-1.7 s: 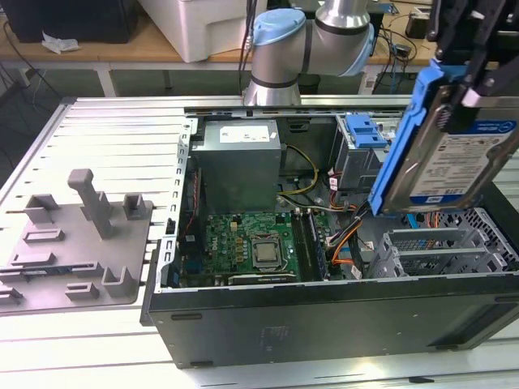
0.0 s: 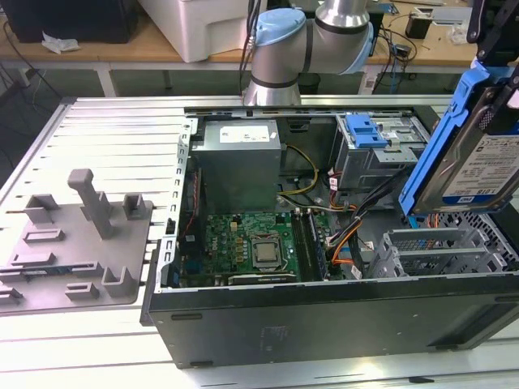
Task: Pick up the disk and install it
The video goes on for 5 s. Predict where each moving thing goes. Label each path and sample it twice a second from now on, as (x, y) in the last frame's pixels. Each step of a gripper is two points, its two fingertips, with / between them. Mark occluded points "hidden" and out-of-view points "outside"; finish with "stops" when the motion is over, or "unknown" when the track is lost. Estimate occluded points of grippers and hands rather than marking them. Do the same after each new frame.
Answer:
hard disk in blue caddy: (488, 143) (490, 145) (491, 146) (492, 147) (493, 147) (493, 148) (494, 149) (495, 150) (495, 152) (494, 154) (492, 157)
gripper: (471, 109)/(490, 128) (471, 109)/(489, 128) (471, 111)/(489, 130) (475, 112)/(494, 131) (478, 113)/(497, 132) (478, 114)/(496, 133) (477, 115)/(495, 134) (476, 116)/(493, 135) (475, 118)/(492, 137) (474, 121)/(490, 140) (472, 124)/(488, 143)

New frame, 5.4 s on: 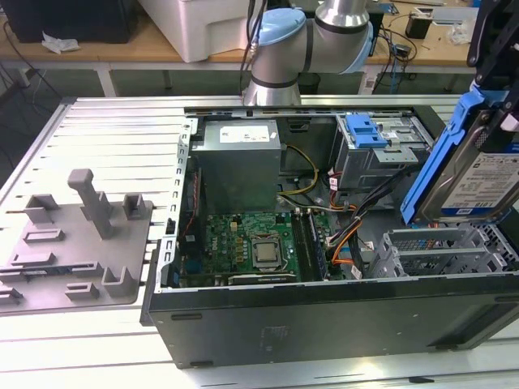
hard disk in blue caddy: (491, 160) (488, 162) (485, 163) (482, 165) (481, 167) (479, 170) (478, 172) (477, 174) (476, 176) stops
gripper: (470, 127)/(485, 146) (465, 128)/(480, 147) (462, 133)/(476, 152) (461, 135)/(475, 154) (460, 137)/(474, 156) (460, 139)/(475, 158) (461, 142)/(476, 161) (459, 144)/(474, 163) (458, 146)/(473, 165) stops

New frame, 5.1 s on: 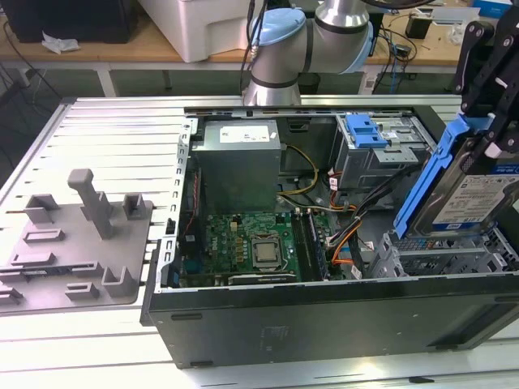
hard disk in blue caddy: (475, 178) (474, 180) (474, 182) (473, 183) (472, 185) (472, 186) (471, 187) (471, 188) (470, 189) stops
gripper: (458, 150)/(472, 169) (457, 152)/(472, 171) (456, 153)/(471, 173) (456, 155)/(470, 174) (455, 156)/(469, 175) (454, 157)/(469, 177) (454, 158)/(468, 177) (453, 159)/(468, 179) (453, 161)/(467, 181) stops

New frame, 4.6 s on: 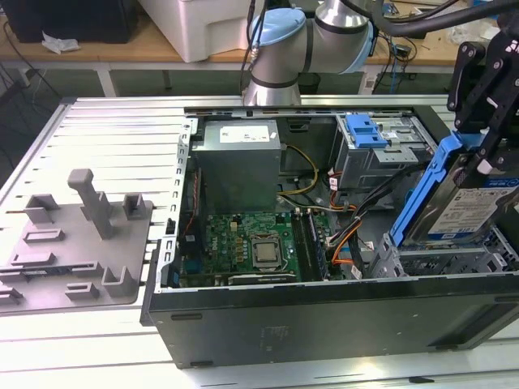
hard disk in blue caddy: (469, 191) (467, 193) (466, 195) (465, 196) (464, 198) (463, 200) (463, 201) (462, 203) (461, 205) (460, 207) (459, 209)
gripper: (452, 163)/(466, 182) (451, 165)/(465, 184) (450, 167)/(464, 186) (449, 168)/(463, 188) (448, 170)/(462, 190) (447, 173)/(460, 192) (446, 174)/(459, 194) (446, 176)/(459, 196) (445, 178)/(457, 197) (443, 181)/(456, 200) (442, 182)/(455, 202)

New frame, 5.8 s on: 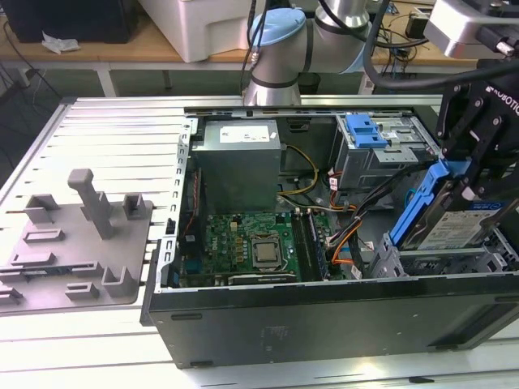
hard disk in blue caddy: (457, 211) (455, 214) (446, 228) (431, 250) (427, 256) (424, 261) (421, 266) (418, 271) stops
gripper: (441, 186)/(453, 205) (440, 188)/(452, 207) (439, 188)/(451, 208) (438, 186)/(453, 210) (437, 183)/(455, 212) (437, 184)/(455, 212) (437, 184)/(455, 213) (437, 186)/(456, 214) (439, 188)/(461, 212) (434, 179)/(455, 201) (430, 169)/(451, 188)

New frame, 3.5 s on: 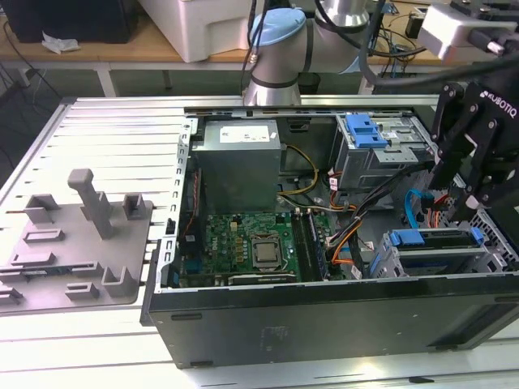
gripper: (437, 186)/(456, 214) (439, 188)/(461, 212) (434, 179)/(455, 201) (430, 169)/(451, 188) (440, 168)/(461, 187) (446, 167)/(465, 185) (449, 166)/(467, 184) (452, 166)/(469, 184) (455, 167)/(471, 184) (453, 166)/(468, 182) (447, 162)/(462, 176)

